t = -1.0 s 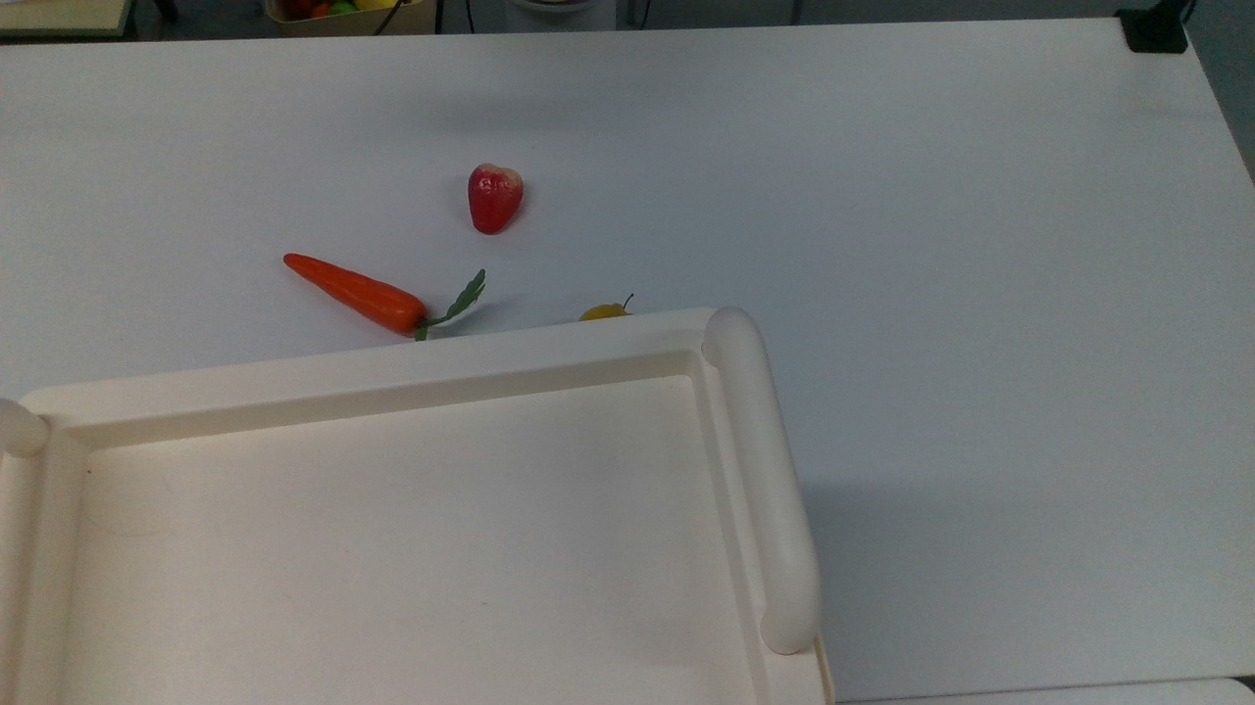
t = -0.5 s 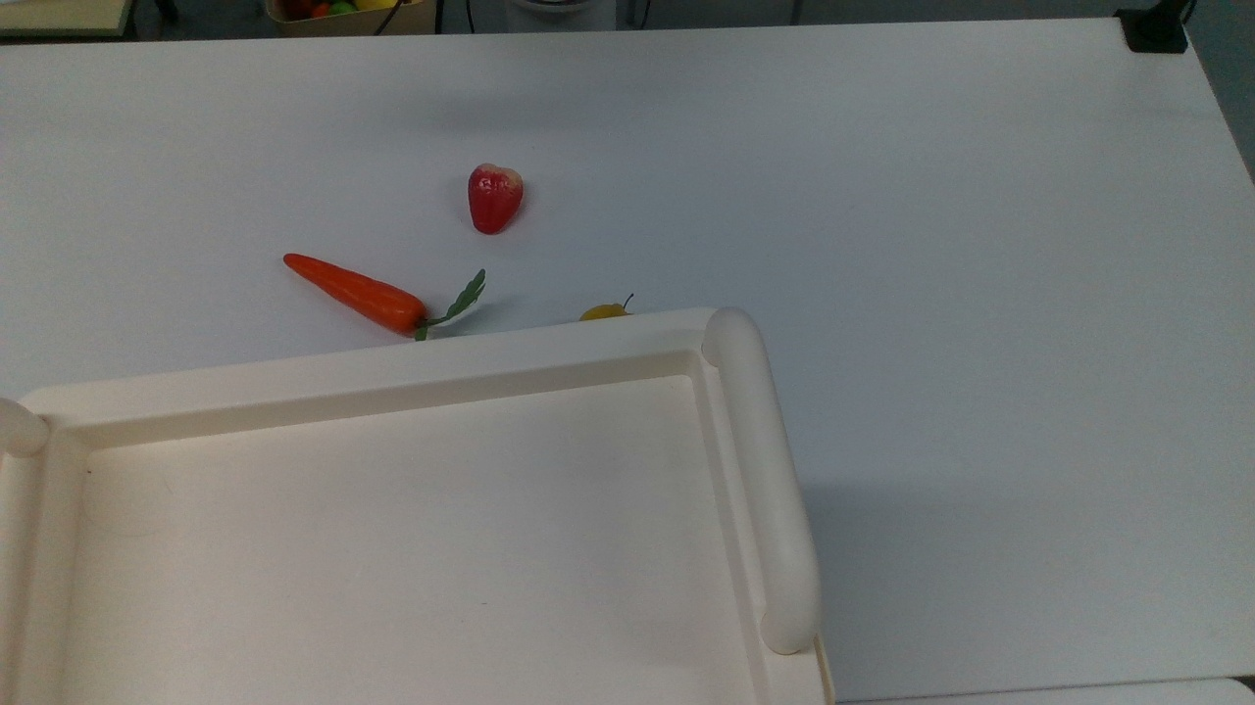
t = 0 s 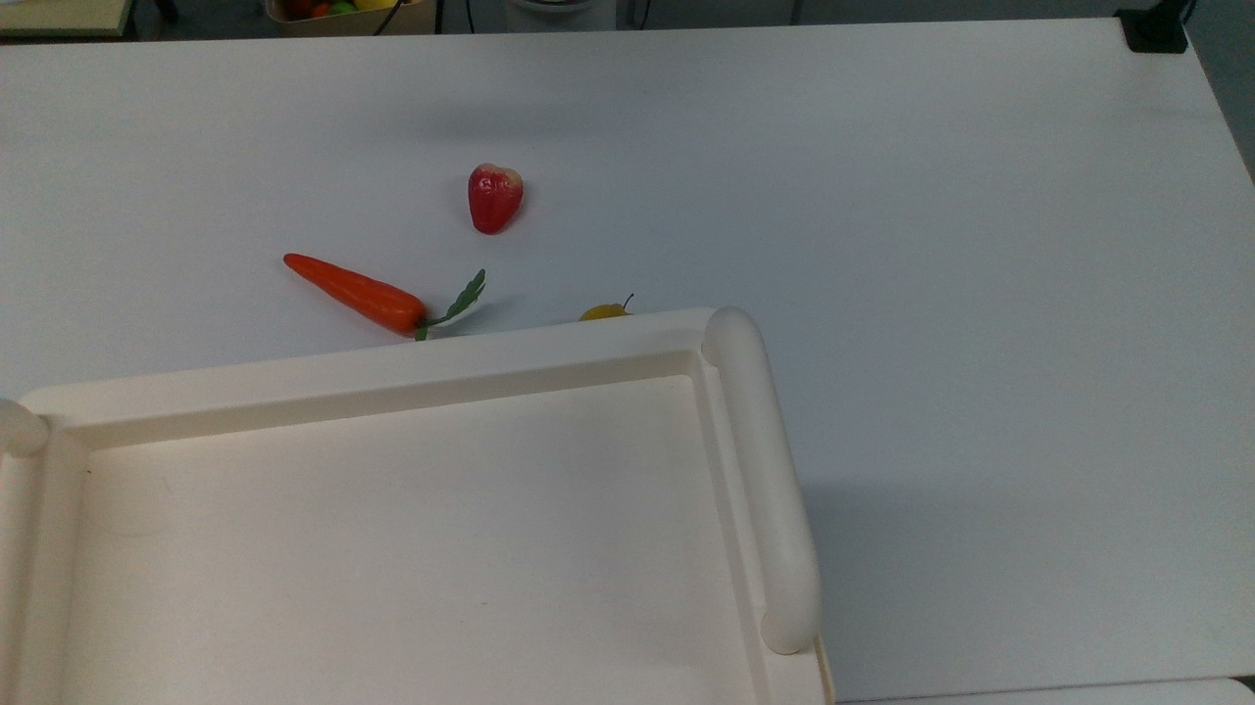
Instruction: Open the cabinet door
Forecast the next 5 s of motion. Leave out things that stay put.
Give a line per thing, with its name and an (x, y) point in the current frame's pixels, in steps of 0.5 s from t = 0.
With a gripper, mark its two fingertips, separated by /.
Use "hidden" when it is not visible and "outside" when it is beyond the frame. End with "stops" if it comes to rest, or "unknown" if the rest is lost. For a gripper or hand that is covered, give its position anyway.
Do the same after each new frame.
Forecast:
gripper: outside (272, 4)/(384, 2) (287, 28)/(403, 17) (365, 134)/(490, 114) (506, 286)/(634, 268) (533, 356)/(670, 342) (556, 394)/(665, 384) (593, 398)/(654, 393) (610, 399)/(631, 397) (594, 336)/(614, 334) (517, 211)/(542, 209)

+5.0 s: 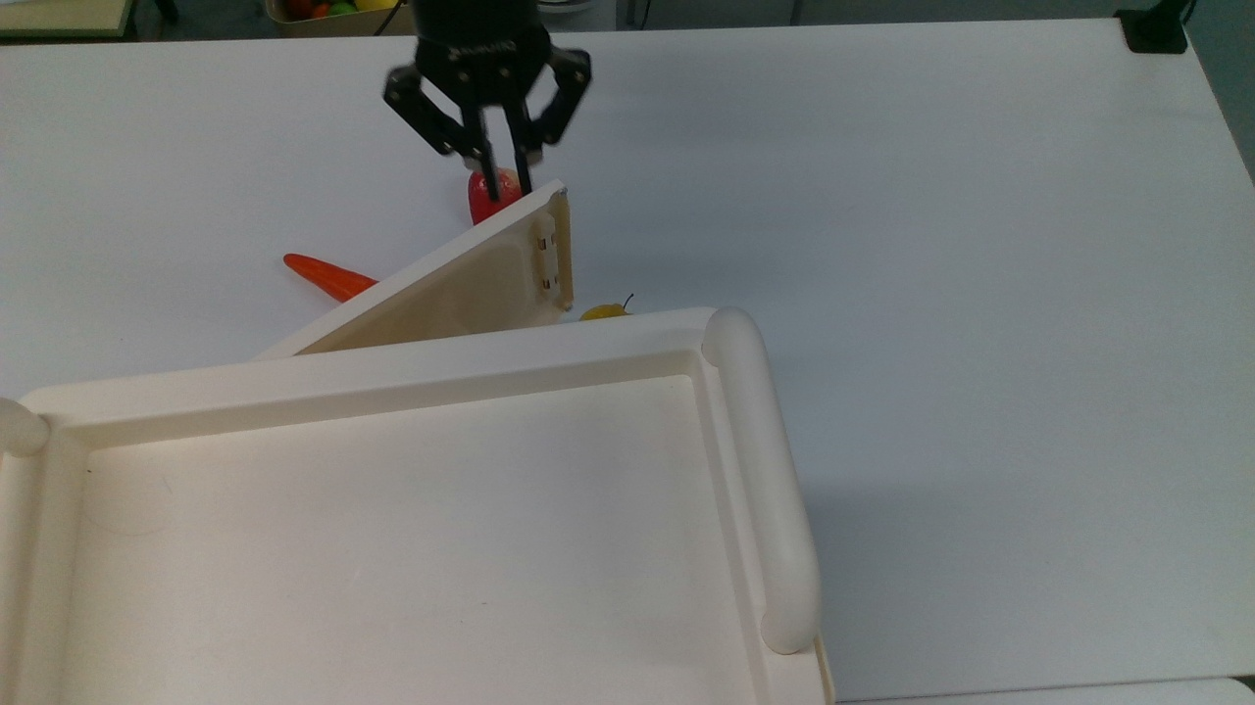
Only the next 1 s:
cream cabinet door: (416, 343) (398, 323) (387, 314)
gripper: (509, 199)/(535, 196) (387, 47)/(491, 34) outside

